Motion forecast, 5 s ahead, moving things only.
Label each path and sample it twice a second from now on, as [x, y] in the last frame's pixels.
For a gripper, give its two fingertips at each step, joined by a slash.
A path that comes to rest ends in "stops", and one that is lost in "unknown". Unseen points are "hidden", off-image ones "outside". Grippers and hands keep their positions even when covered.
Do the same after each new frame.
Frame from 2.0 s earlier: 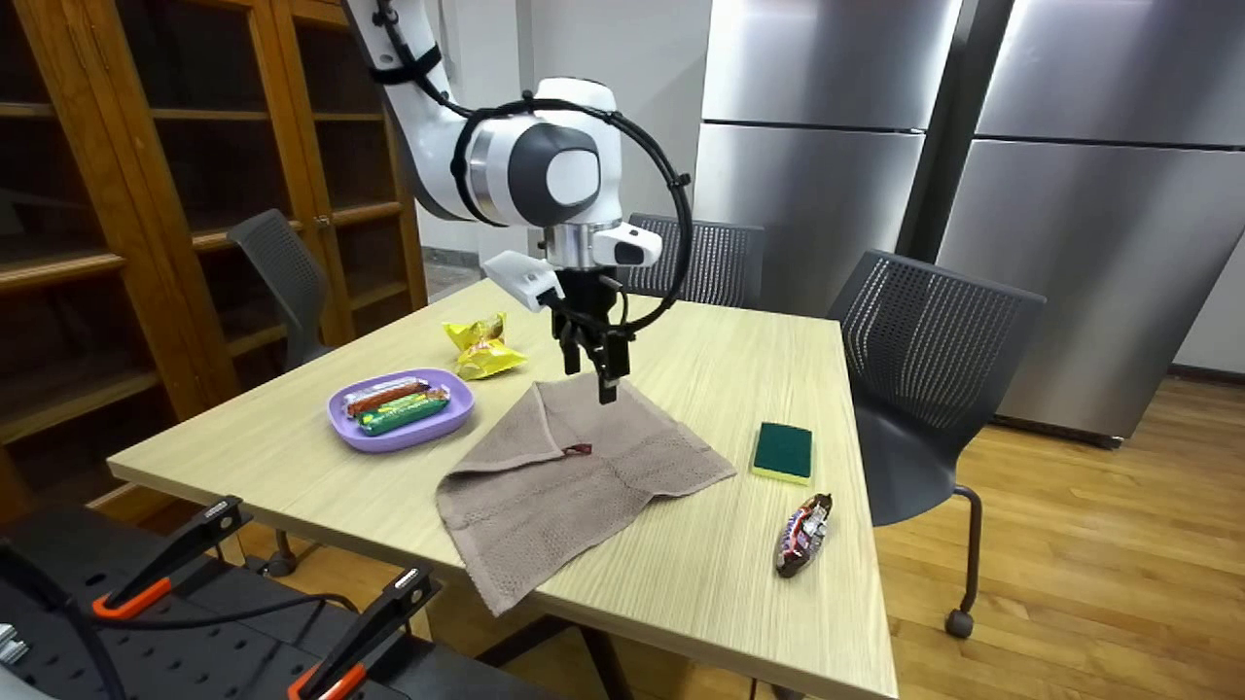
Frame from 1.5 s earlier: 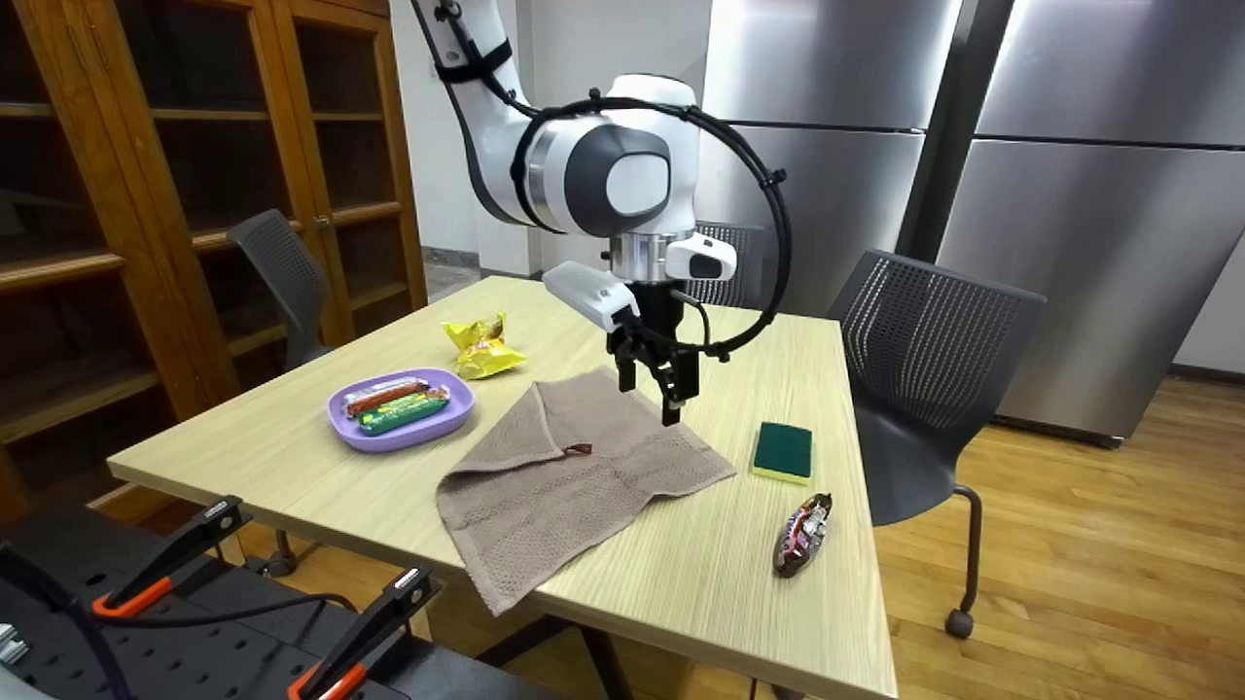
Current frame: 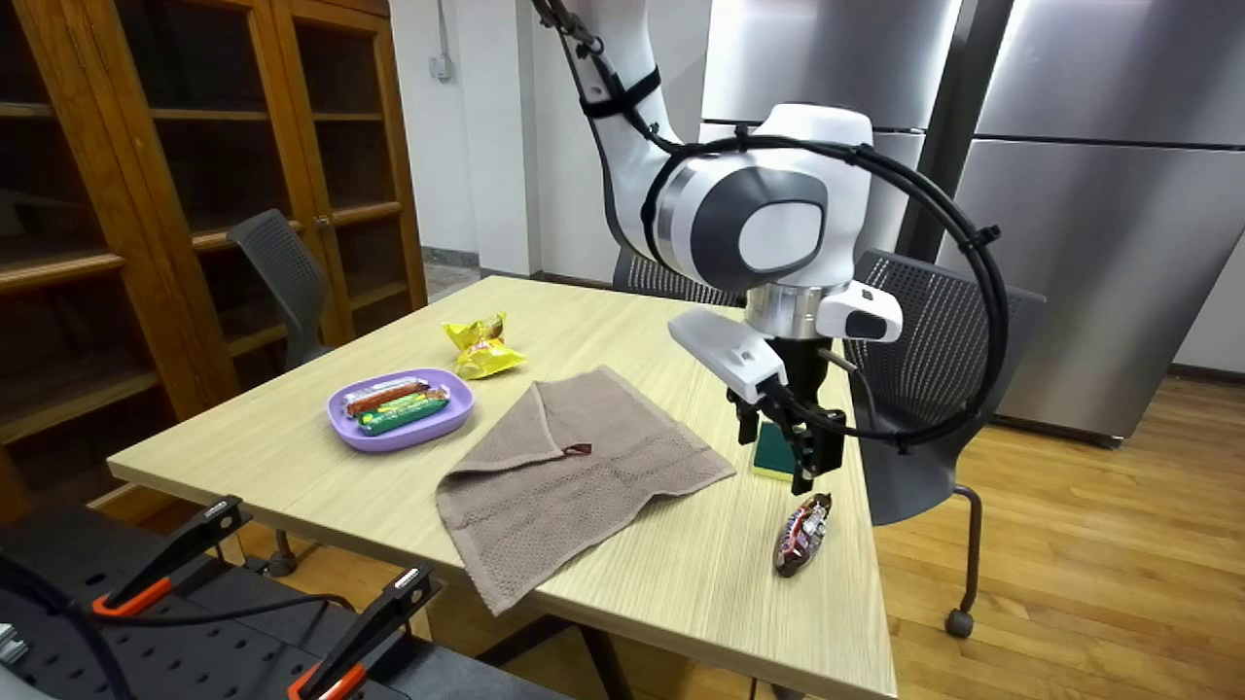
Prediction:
brown Snickers candy bar: [802, 535] [802, 535] [802, 535] [802, 535] [802, 531] [811, 522] [789, 490] [745, 457] [659, 428] [583, 406] [525, 396]
gripper: [801, 493]/[747, 449] [819, 520]/[763, 473] [828, 541]/[773, 492] [833, 552]/[778, 502] [825, 550]/[792, 519] [821, 539]/[813, 531] [808, 512]/[801, 505] [756, 474]/[749, 468] [671, 445]/[665, 440] [591, 419]/[587, 415] [534, 405]/[530, 402]

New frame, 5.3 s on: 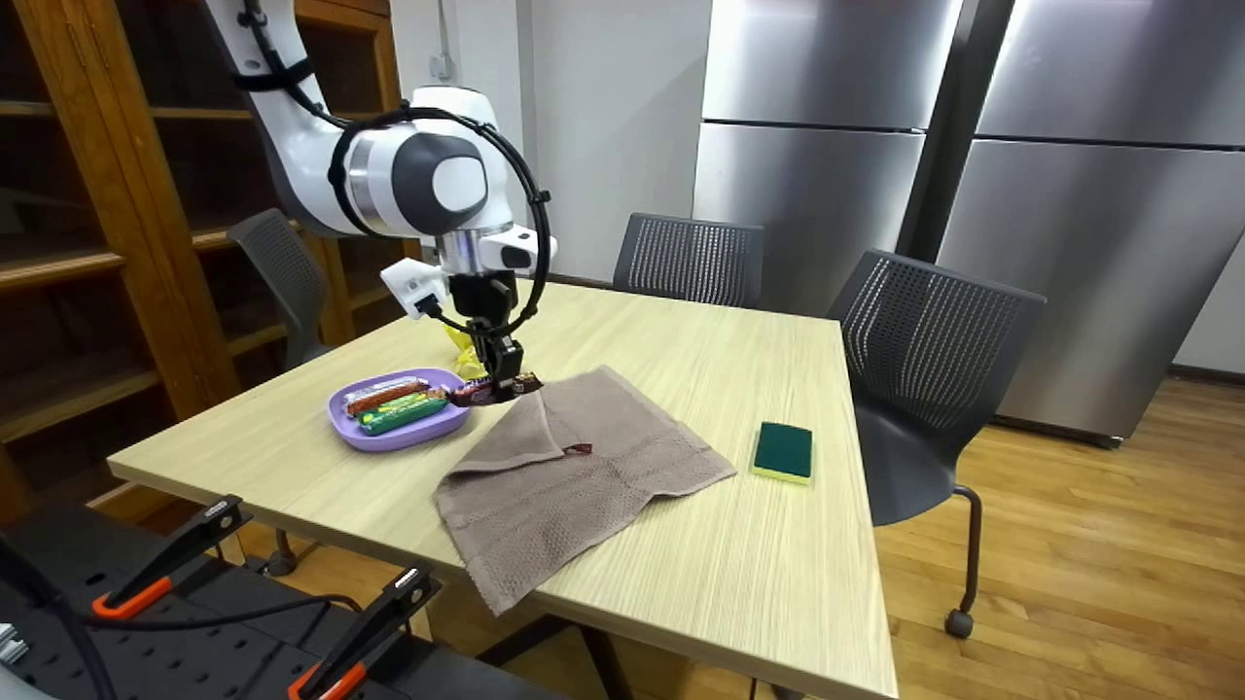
brown Snickers candy bar: [494, 391] [454, 384] [426, 384] [412, 394] [413, 411] stops
gripper: [505, 401]/[502, 397] [460, 391]/[456, 388] [440, 392]/[436, 390] [425, 403]/[420, 400] [427, 414]/[423, 412] [428, 419]/[423, 416] [438, 414]/[416, 403] [454, 399]/[426, 384] [481, 395]/[453, 378] [520, 402]/[483, 386] [546, 404]/[499, 389]

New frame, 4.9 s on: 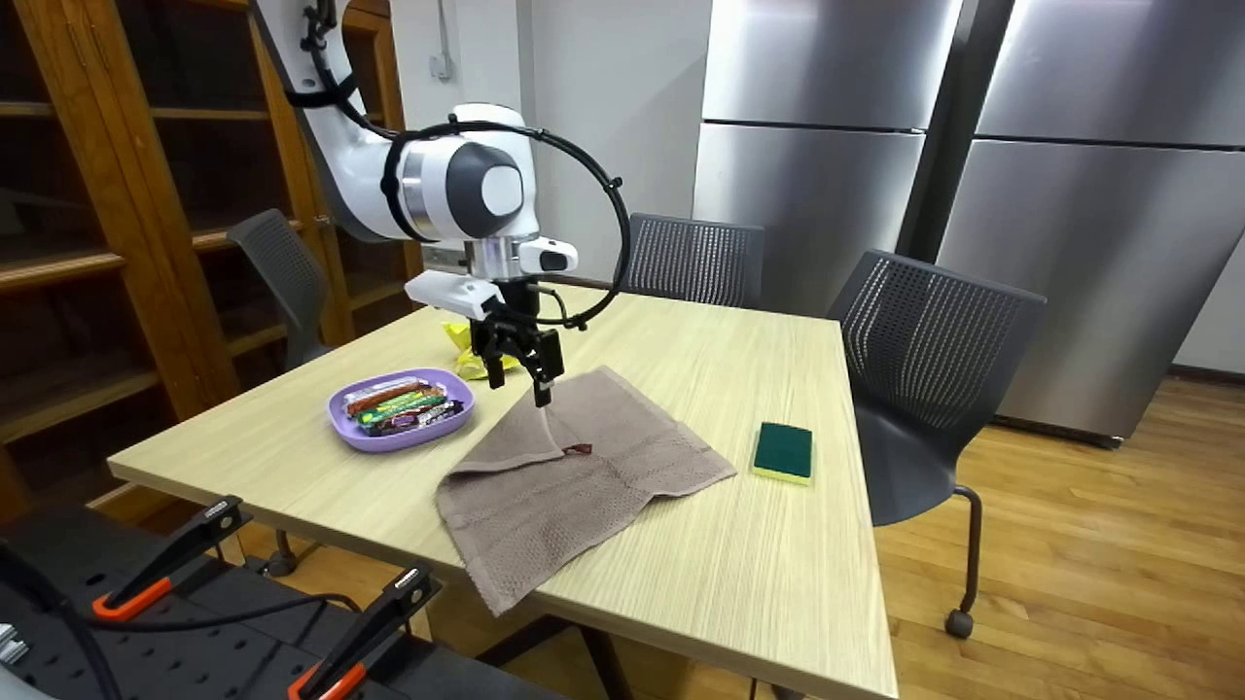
gray-brown towel: [568, 476] [568, 476] [568, 476] [568, 476] [568, 476] [568, 476] [568, 476] [568, 476] [566, 474] [555, 468] [535, 459]
gripper: [542, 404]/[497, 389] [553, 404]/[502, 389] [552, 409]/[501, 396] [549, 406]/[498, 393] [546, 404]/[497, 391] [550, 405]/[502, 391] [543, 405]/[513, 397] [532, 397]/[530, 397] [530, 394]/[529, 393] [512, 380]/[510, 379] [477, 369]/[475, 369]

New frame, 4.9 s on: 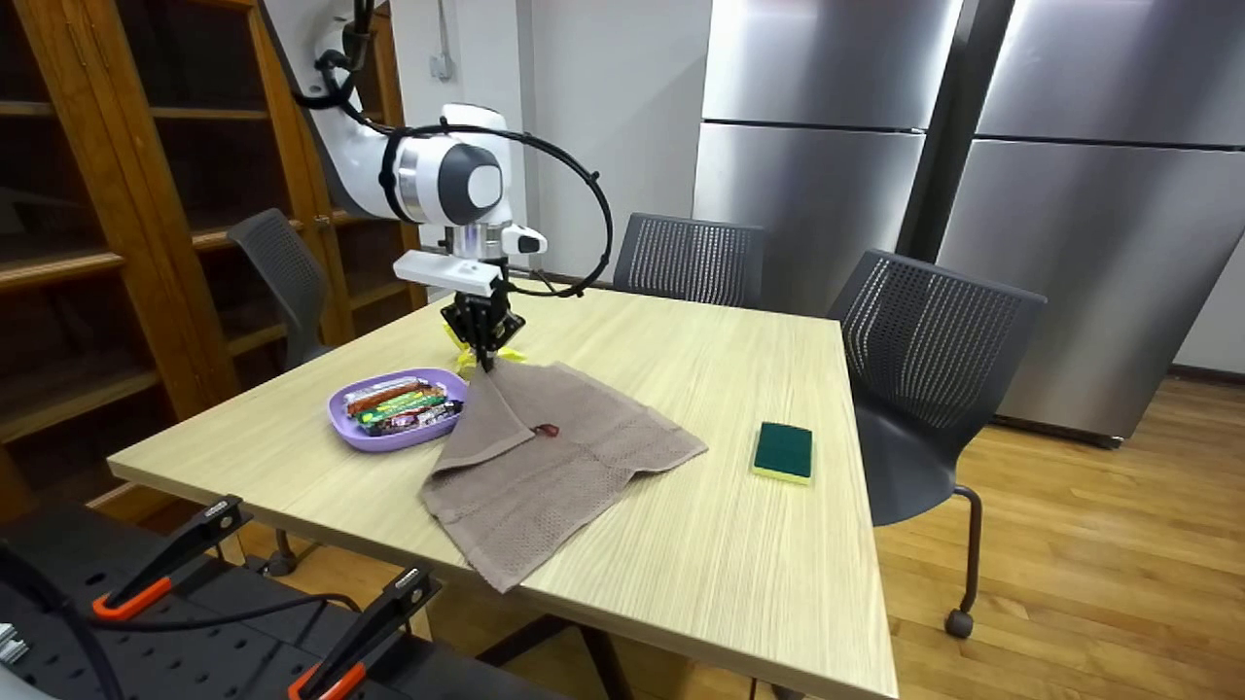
gray-brown towel: [541, 461] [519, 453] [498, 446] [475, 439] [447, 436] [418, 434] stops
gripper: [486, 372]/[485, 371] [452, 364]/[450, 364] [419, 360]/[418, 360] [394, 356]/[392, 356] [361, 355]/[360, 355] [322, 358]/[321, 358] [308, 361]/[305, 361] [328, 362]/[292, 361] [367, 368]/[310, 364] [396, 384]/[342, 378] [407, 395]/[354, 386]

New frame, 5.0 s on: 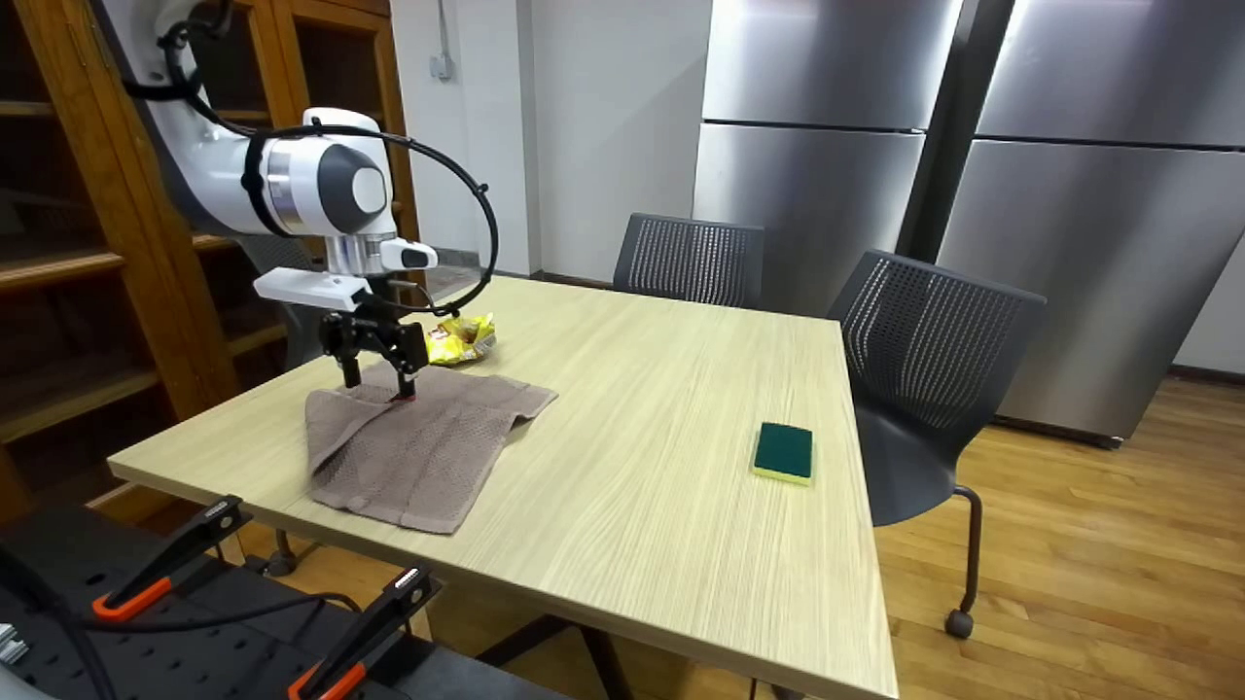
gray-brown towel: [410, 437] [410, 437] [410, 437] [410, 437] [406, 438] [400, 439] [395, 439] stops
gripper: [407, 395]/[354, 386] [399, 402]/[347, 392] [383, 411]/[354, 404] [369, 410]/[368, 409] [359, 408]/[357, 408] [308, 415]/[307, 415] [276, 423]/[274, 423] [262, 426]/[260, 426] [245, 431]/[243, 431] [244, 433]/[229, 432] [266, 429]/[206, 426]

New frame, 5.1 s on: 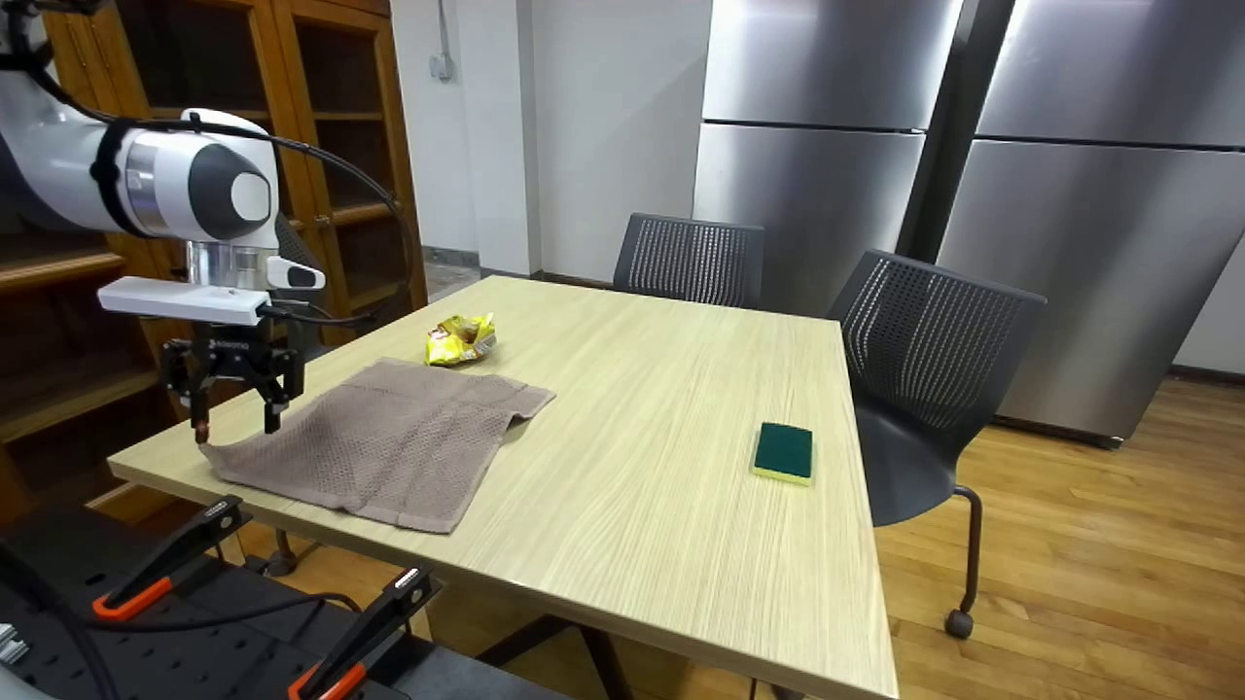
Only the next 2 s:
gripper: [270, 428]/[203, 424] [297, 417]/[223, 409] [344, 398]/[277, 389] [377, 380]/[314, 370] [403, 370]/[344, 359]

